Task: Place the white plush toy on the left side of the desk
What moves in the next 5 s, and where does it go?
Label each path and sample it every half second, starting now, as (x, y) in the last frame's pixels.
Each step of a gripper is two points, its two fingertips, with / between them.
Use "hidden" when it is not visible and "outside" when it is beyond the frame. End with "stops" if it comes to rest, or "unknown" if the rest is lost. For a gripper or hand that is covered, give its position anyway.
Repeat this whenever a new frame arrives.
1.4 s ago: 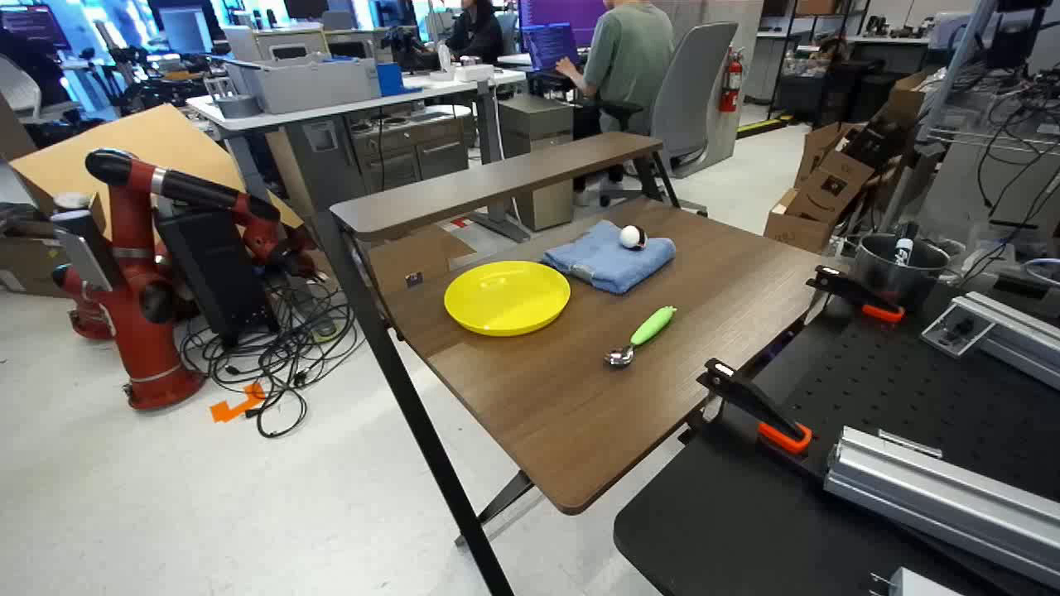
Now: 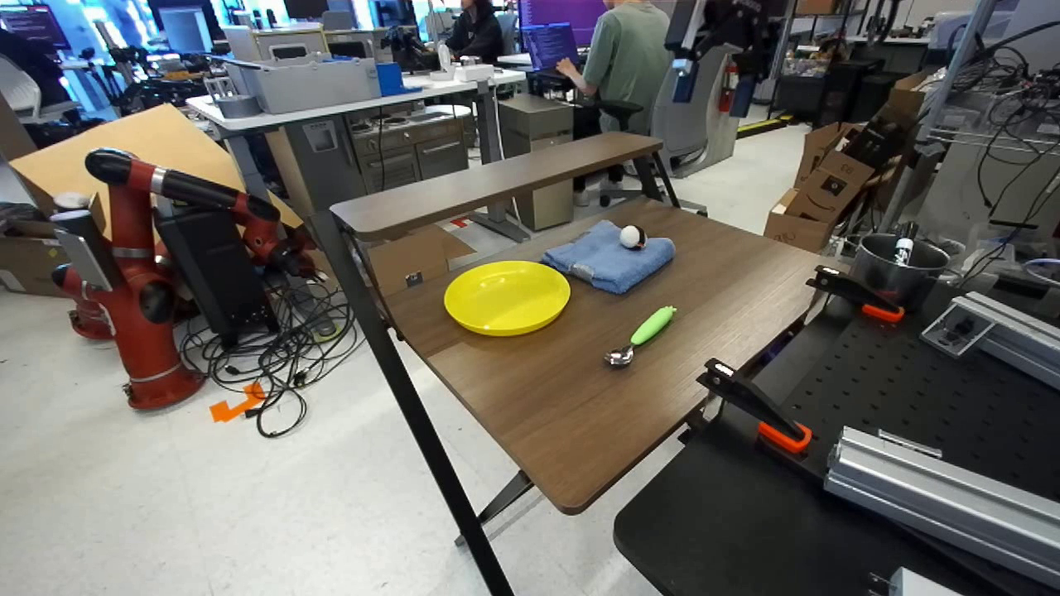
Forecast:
white plush toy with black band: (633, 237) (633, 237) (633, 237) (633, 237) (633, 237) (633, 237) (637, 237) (636, 234) (632, 230) (621, 255) (606, 292)
gripper: (737, 117)/(685, 105) (687, 162)/(633, 155) (666, 188)/(614, 184) (651, 209)/(600, 205) (653, 221)/(603, 220) (664, 228)/(613, 230) (654, 237)/(626, 239) (643, 235)/(632, 236) (633, 226)/(622, 227) (642, 268)/(630, 271) (618, 308)/(606, 313)

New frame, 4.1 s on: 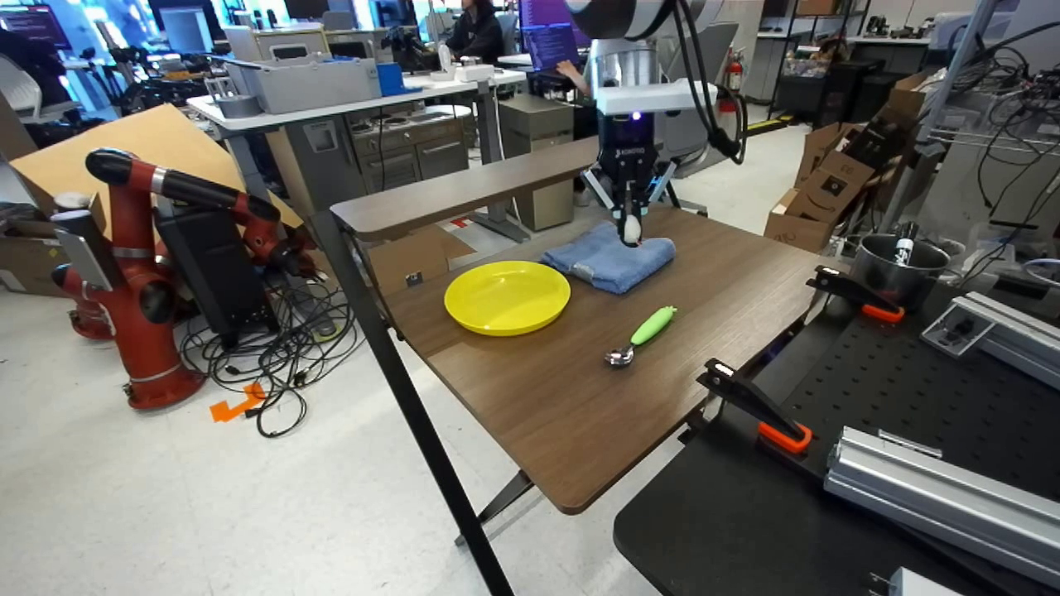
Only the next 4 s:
white plush toy with black band: (631, 228) (617, 265) (602, 302) (592, 337) (579, 359) (556, 372) (545, 377) stops
gripper: (637, 233)/(626, 234) (637, 281)/(625, 285) (610, 313)/(598, 318) (599, 336)/(586, 341) (589, 368)/(577, 374) (577, 356)/(542, 371) (577, 339)/(510, 365) (569, 314)/(492, 336) (573, 311)/(495, 332)

